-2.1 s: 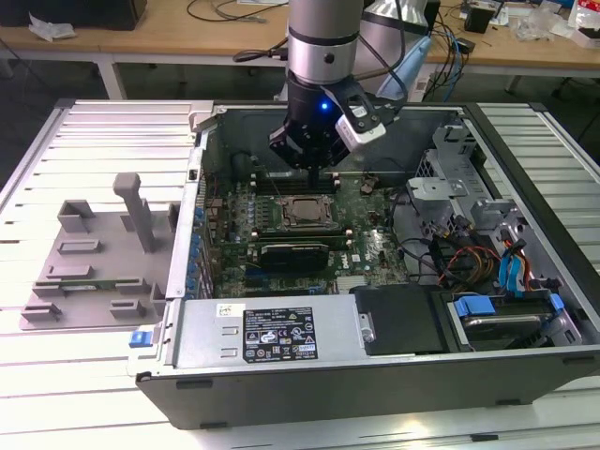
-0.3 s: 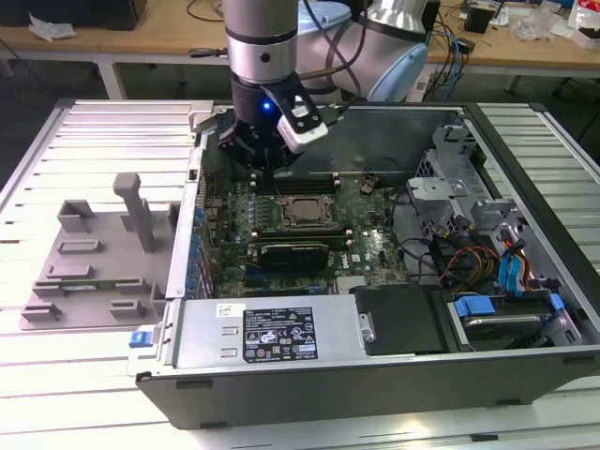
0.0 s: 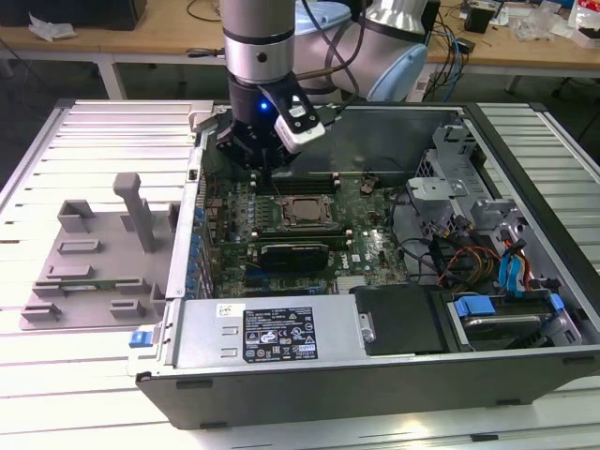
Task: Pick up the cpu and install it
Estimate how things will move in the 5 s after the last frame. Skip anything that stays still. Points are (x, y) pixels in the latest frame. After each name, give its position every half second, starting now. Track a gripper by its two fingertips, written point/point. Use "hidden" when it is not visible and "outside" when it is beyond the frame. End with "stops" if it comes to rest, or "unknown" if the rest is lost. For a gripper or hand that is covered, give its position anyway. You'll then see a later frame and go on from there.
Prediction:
thin metal CPU socket lever: (274, 184) (274, 184) (274, 184) (274, 184) (274, 184) (275, 184) (278, 183) (280, 183) (289, 185) (297, 187) (300, 188)
gripper: (266, 187)/(265, 187) (260, 180)/(259, 180) (257, 175)/(257, 175) (257, 175)/(257, 175) (257, 172)/(257, 172) (259, 173)/(258, 173) (266, 173)/(266, 174) (279, 173)/(279, 173) (292, 173)/(292, 173) (294, 177)/(294, 177) (297, 181)/(296, 181)

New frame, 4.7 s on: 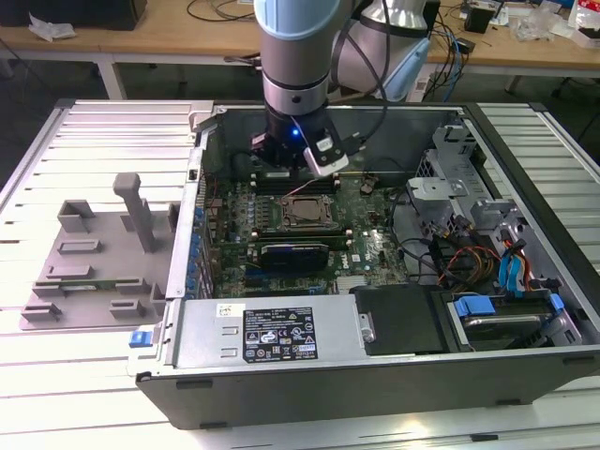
gripper: (296, 179)/(295, 179) (298, 183)/(298, 183) (303, 186)/(302, 186) (304, 187)/(304, 187) (307, 189)/(307, 189) (307, 187)/(307, 187) (307, 190)/(307, 190) stops

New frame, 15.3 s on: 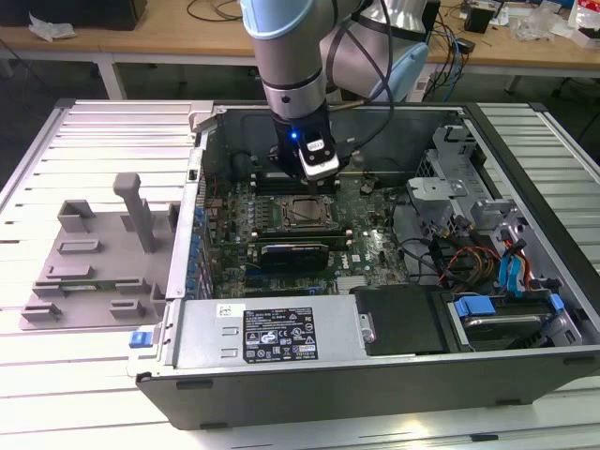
gripper: (316, 194)/(316, 194) (316, 204)/(315, 204) (315, 209)/(314, 208) (306, 210)/(306, 210) (307, 209)/(307, 209) (307, 209)/(307, 209) (307, 209)/(307, 209) (307, 204)/(307, 204) (305, 204)/(304, 204) (310, 206)/(309, 206) (310, 207)/(310, 207)

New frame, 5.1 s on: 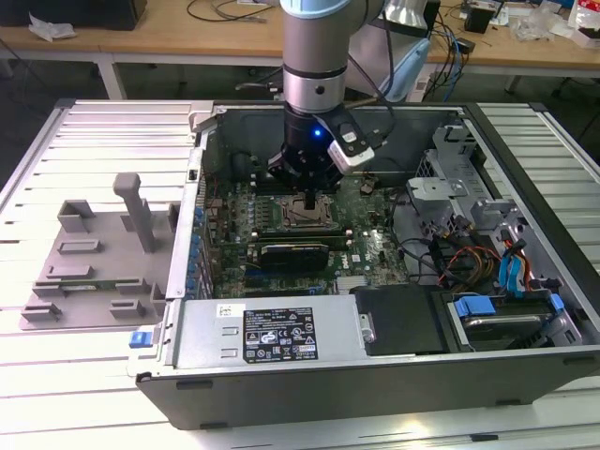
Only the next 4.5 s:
gripper: (310, 206)/(310, 206) (310, 203)/(310, 203) (311, 203)/(310, 203) (311, 202)/(310, 202) (311, 201)/(310, 201) (311, 200)/(310, 200) (311, 196)/(311, 196) (312, 194)/(311, 194) (312, 198)/(312, 198) (313, 208)/(313, 208)

